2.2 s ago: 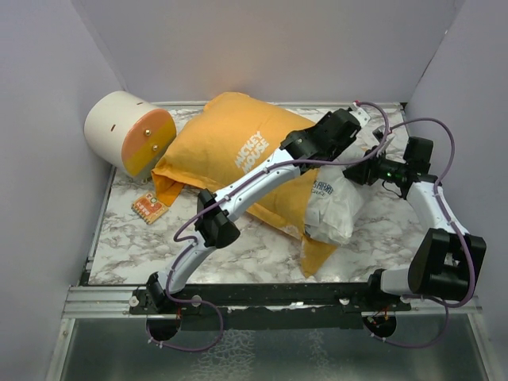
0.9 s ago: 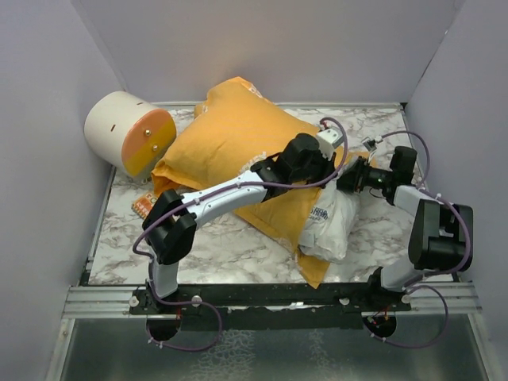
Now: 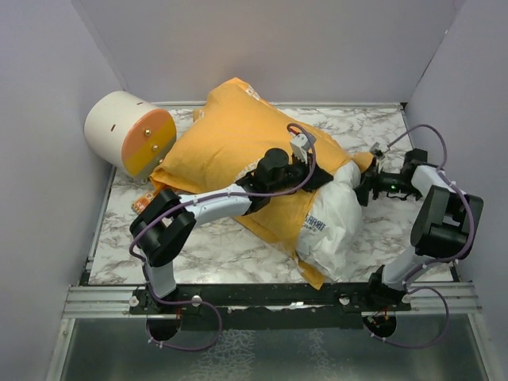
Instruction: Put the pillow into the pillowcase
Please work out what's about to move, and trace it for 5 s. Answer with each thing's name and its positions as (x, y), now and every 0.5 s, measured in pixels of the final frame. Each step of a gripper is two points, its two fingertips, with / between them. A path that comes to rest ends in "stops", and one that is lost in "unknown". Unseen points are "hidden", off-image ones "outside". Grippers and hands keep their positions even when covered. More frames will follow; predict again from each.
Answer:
white pillow: (270, 172) (321, 164) (290, 163) (285, 169) (285, 171) (284, 175) (286, 180) (284, 179) (286, 172) (299, 154) (307, 150)
yellow Mickey Mouse pillowcase: (251, 161) (290, 164) (268, 157) (266, 161) (267, 163) (267, 173) (266, 184) (264, 184) (270, 175) (288, 152) (298, 143)
small orange notebook: (149, 207) (149, 207) (149, 207) (149, 207) (149, 207) (145, 215) (141, 224) stops
robot's left gripper: (334, 178)/(334, 178) (383, 116)/(383, 116) (356, 177)/(356, 177) (345, 211)/(345, 211) (346, 212)/(346, 212) (359, 190)/(359, 190) (358, 156)/(358, 156) (357, 147)/(357, 147) (372, 140)/(372, 140) (385, 132)/(385, 132) (376, 138)/(386, 142)
robot's right gripper: (342, 196)/(348, 184) (364, 127)/(365, 126) (351, 162)/(353, 160) (365, 187)/(370, 176) (376, 198)/(388, 178) (335, 175)/(336, 173) (353, 156)/(362, 150) (386, 177)/(401, 148) (360, 185)/(362, 179) (348, 172)/(349, 171) (344, 194)/(351, 176)

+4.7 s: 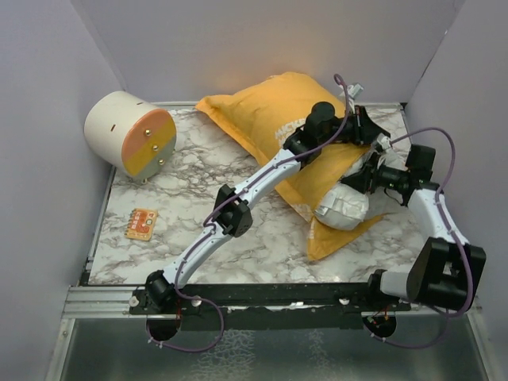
white pillow: (306, 146) (307, 153) (307, 154) (307, 154) (307, 154) (308, 154) (306, 154) (308, 151) (309, 147) (302, 148) (296, 155)
yellow Mickey Mouse pillowcase: (298, 143) (298, 144) (298, 144) (298, 144) (298, 144) (298, 144) (297, 144) (298, 144) (299, 141) (290, 142) (282, 145)
robot's left gripper: (386, 133)/(388, 134) (364, 140)/(375, 147) (341, 135)/(356, 148) (309, 115)/(334, 136) (240, 169)/(261, 179) (277, 231)/(294, 239) (303, 233)/(319, 238) (311, 230)/(311, 230) (322, 231)/(322, 231) (317, 229)/(317, 229) (308, 234)/(308, 234)
robot's right gripper: (341, 179)/(344, 175) (350, 195)/(358, 170) (357, 198)/(364, 168) (354, 198)/(361, 168) (345, 205)/(349, 170) (336, 233)/(329, 198) (340, 240)/(336, 207) (335, 235)/(333, 204) (329, 179)/(329, 177) (311, 182)/(312, 179) (315, 208)/(312, 189)

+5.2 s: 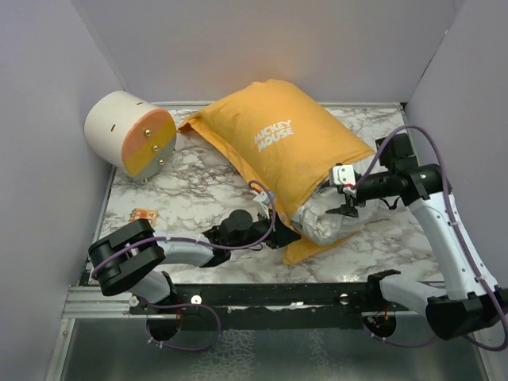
white pillow: (295, 156) (298, 153) (276, 149) (269, 153) stops
yellow Mickey Mouse pillowcase: (281, 145) (284, 145) (265, 145) (258, 146) stops
robot's left gripper: (301, 236)/(301, 236) (302, 235)/(302, 235) (304, 237)/(304, 237) (292, 226)/(301, 233) (299, 168)/(316, 182) (307, 149)/(322, 168) (308, 147)/(320, 162) (313, 147)/(320, 156) (316, 148)/(318, 151) (314, 146)/(319, 153) (313, 139)/(324, 152)
robot's right gripper: (326, 211)/(323, 186) (333, 212)/(334, 196) (309, 177)/(311, 174) (321, 209)/(320, 185) (345, 181)/(355, 159) (340, 176)/(351, 166) (339, 175)/(342, 173) (334, 174)/(336, 173) stops

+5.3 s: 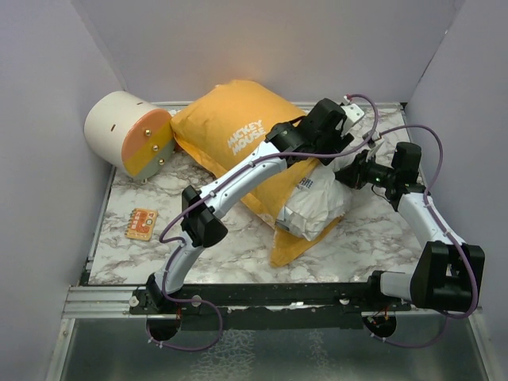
white pillow: (268, 156) (268, 156) (268, 156) (269, 155) (276, 157) (278, 167) (279, 169) (287, 167) stops
yellow Mickey Mouse pillowcase: (254, 149) (254, 149) (254, 149) (256, 149) (263, 150) (262, 152) (263, 152) (265, 156) (266, 158) (267, 157) (271, 156)
robot's left gripper: (316, 137)/(330, 152) (318, 135)/(333, 149) (321, 142)/(330, 152) (331, 147)/(331, 147) (346, 161)/(346, 161) (325, 169)/(325, 169) (327, 174)/(327, 174) (353, 140)/(353, 140) (334, 171)/(336, 174) (283, 191)/(295, 203) (248, 211)/(264, 213)
robot's right gripper: (332, 174)/(334, 173) (331, 175)/(333, 174) (331, 175)/(333, 174) (331, 175)/(333, 174) (322, 170)/(324, 169) (368, 162)/(385, 144) (339, 190)/(343, 185) (360, 122)/(361, 121) (351, 164)/(356, 157) (363, 166)/(378, 136) (330, 145)/(339, 123)

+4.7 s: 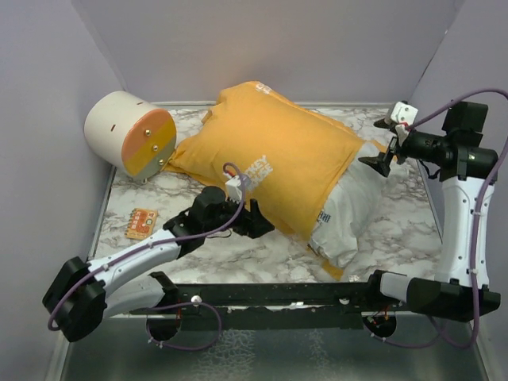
white pillow: (286, 167) (292, 166) (308, 166) (338, 164) (345, 161) (345, 161) (344, 160) (344, 160) (337, 153) (329, 147) (326, 149)
yellow Mickey Mouse pillowcase: (268, 157) (273, 155) (292, 152) (329, 146) (343, 145) (342, 145) (342, 145) (340, 144) (330, 139) (322, 136) (317, 136)
robot's left gripper: (261, 220)/(275, 226) (251, 205)/(267, 205) (270, 180)/(287, 179) (306, 130)/(323, 134) (242, 155)/(263, 161) (250, 218)/(266, 219) (269, 218)/(286, 219) (292, 213)/(292, 213) (276, 208)/(276, 208) (274, 203)/(274, 203) (284, 218)/(284, 218)
robot's right gripper: (357, 158)/(372, 125) (327, 128)/(340, 110) (344, 157)/(348, 151) (345, 185)/(349, 173) (316, 216)/(306, 180) (295, 232)/(283, 209) (293, 199)/(292, 196) (299, 194)/(298, 190) (314, 183)/(314, 181) (317, 145)/(317, 144) (303, 202)/(301, 177)

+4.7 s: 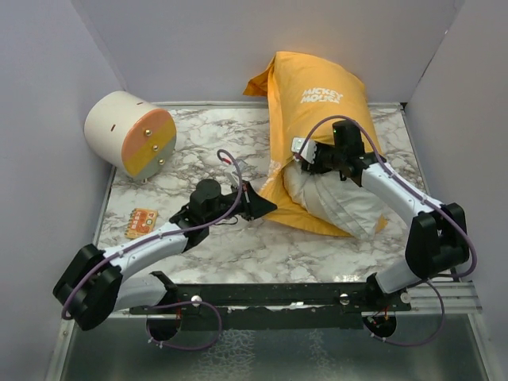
white pillow: (328, 145) (324, 152) (320, 148) (316, 137) (313, 139) (309, 142) (308, 139) (303, 130) (300, 129) stops
yellow Mickey Mouse pillowcase: (320, 136) (314, 137) (315, 137) (315, 135) (312, 133) (310, 132) (309, 133) (303, 134) (300, 134) stops
robot's left gripper: (278, 207)/(278, 207) (284, 218)/(284, 218) (282, 217)/(282, 217) (279, 213)/(279, 213) (270, 204)/(270, 204) (263, 192)/(263, 192) (263, 189)/(263, 189) (240, 200)/(250, 200) (238, 217)/(249, 214) (279, 219)/(294, 215) (292, 227)/(306, 219)
robot's right gripper: (309, 164)/(312, 150) (310, 208)/(304, 178) (328, 233)/(326, 224) (318, 161)/(318, 160) (306, 196)/(306, 177) (330, 232)/(319, 202) (326, 195)/(325, 191) (311, 167)/(311, 165) (299, 165)/(299, 163) stops

